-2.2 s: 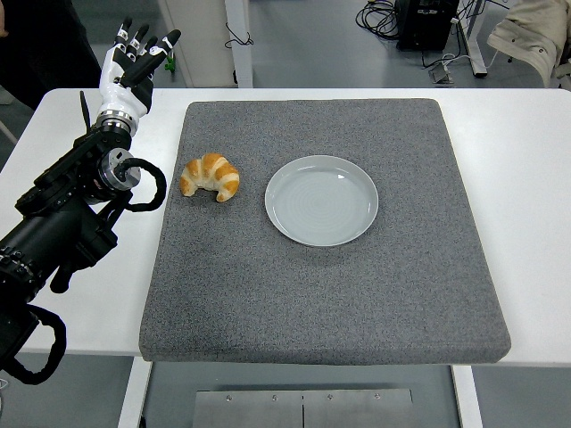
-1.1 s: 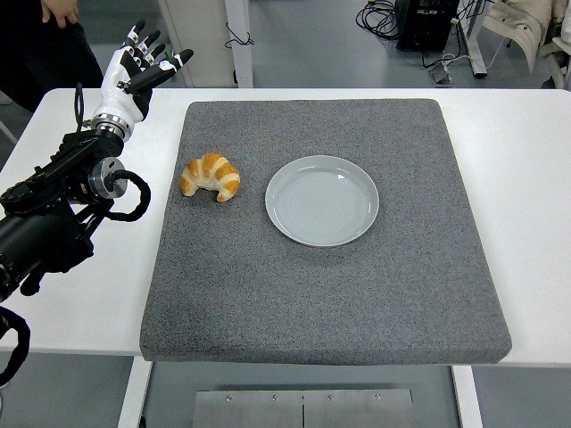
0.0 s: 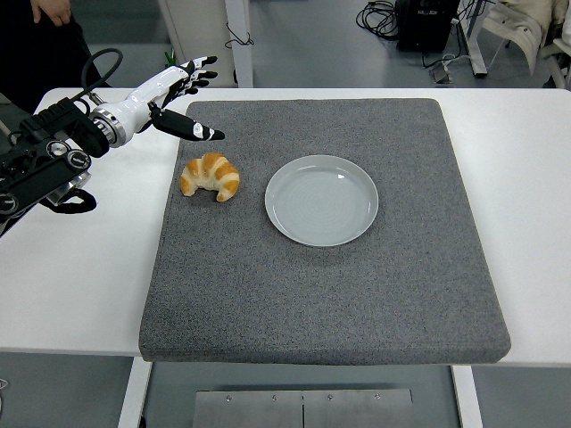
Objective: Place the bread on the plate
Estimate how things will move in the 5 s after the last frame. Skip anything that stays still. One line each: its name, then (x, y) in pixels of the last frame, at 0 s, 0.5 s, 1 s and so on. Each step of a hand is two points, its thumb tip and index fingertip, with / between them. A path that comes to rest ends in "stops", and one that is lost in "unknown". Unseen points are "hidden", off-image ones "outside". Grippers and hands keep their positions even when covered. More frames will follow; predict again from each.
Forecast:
croissant: (210, 176) (210, 176) (210, 176) (210, 176) (210, 176) (210, 176) (210, 175) (210, 168) (208, 135) (196, 75) (226, 40)
black and white robot hand: (223, 136)/(215, 59) (219, 155)/(229, 74) (213, 180)/(234, 106) (201, 190)/(229, 118) (197, 192)/(228, 124) (207, 194)/(236, 131) (215, 193)/(241, 139) (217, 186)/(240, 153) (216, 154)/(236, 124) (206, 96)/(225, 65) (236, 62)/(257, 28)
human hand: (37, 21)/(58, 25) (2, 19)/(11, 23) (28, 23)/(39, 16) outside outside outside (7, 14)/(17, 15) stops

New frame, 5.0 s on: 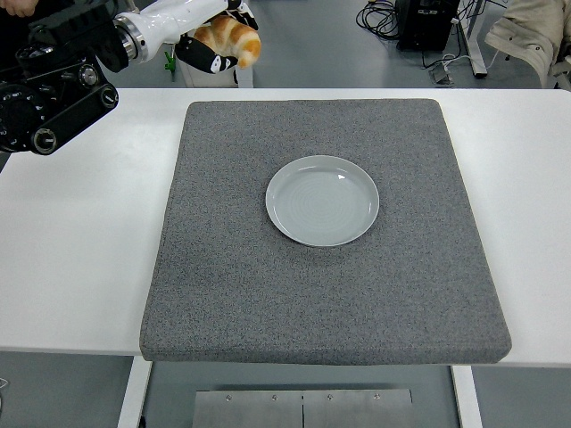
croissant: (226, 40) (305, 60) (343, 97) (328, 133) (319, 165) (320, 184) (314, 195) stops
black and white robot hand: (236, 62)/(257, 28) (311, 81)/(337, 48) (347, 117)/(375, 87) (332, 150)/(359, 124) (322, 180)/(349, 156) (323, 198)/(349, 174) (318, 208)/(346, 182) (319, 210)/(356, 165) (318, 204)/(360, 139) (312, 151)/(338, 71) (284, 90)/(274, 3)
human hand: (10, 14)/(20, 16) (10, 15)/(21, 16) (11, 15)/(21, 17) (7, 15)/(18, 22) (7, 18)/(20, 29) (17, 23)/(33, 29) (19, 18)/(32, 24) (17, 13)/(28, 20) (19, 19)/(29, 27) stops

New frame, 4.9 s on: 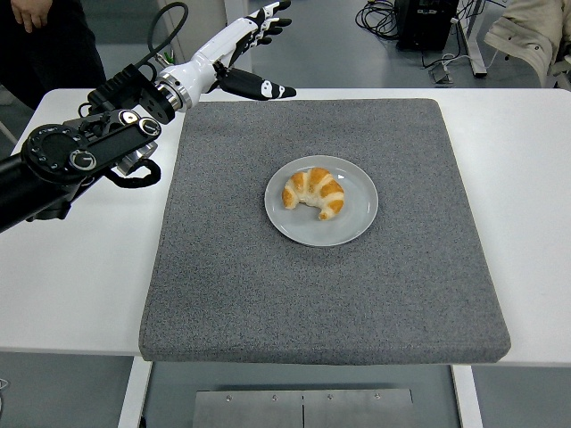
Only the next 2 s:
black and white robot hand: (294, 93)/(289, 4) (247, 78)/(216, 2) (223, 67)/(176, 12) (211, 68)/(160, 33) (207, 67)/(157, 43)
human hand: (20, 23)/(29, 32) (16, 18)/(25, 25) (7, 9)/(16, 16) (8, 16)/(19, 24) (10, 18)/(20, 25)

